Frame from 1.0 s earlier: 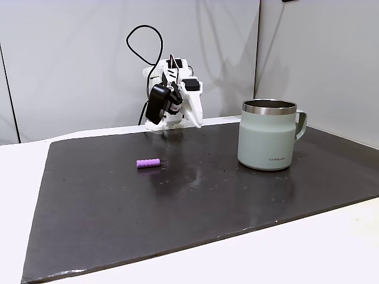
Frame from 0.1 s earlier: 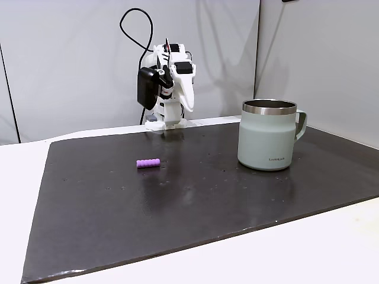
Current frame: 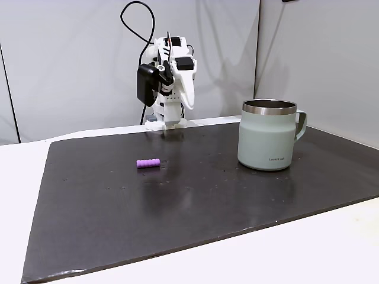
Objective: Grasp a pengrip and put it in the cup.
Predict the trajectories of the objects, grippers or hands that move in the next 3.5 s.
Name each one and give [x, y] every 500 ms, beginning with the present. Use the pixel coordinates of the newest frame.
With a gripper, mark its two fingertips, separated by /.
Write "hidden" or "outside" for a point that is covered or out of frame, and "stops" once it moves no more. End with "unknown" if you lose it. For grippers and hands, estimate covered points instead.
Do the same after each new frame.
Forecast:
purple pen grip: [148, 163] [148, 163] [148, 163] [148, 163] [148, 163] [174, 140] [207, 111] [239, 82]
white robot gripper: [192, 109]/[189, 108] [178, 126]/[177, 123] [163, 140]/[162, 134] [155, 152]/[155, 146] [147, 164]/[148, 158] [172, 143]/[172, 138] [205, 113]/[203, 110] [238, 83]/[235, 82]

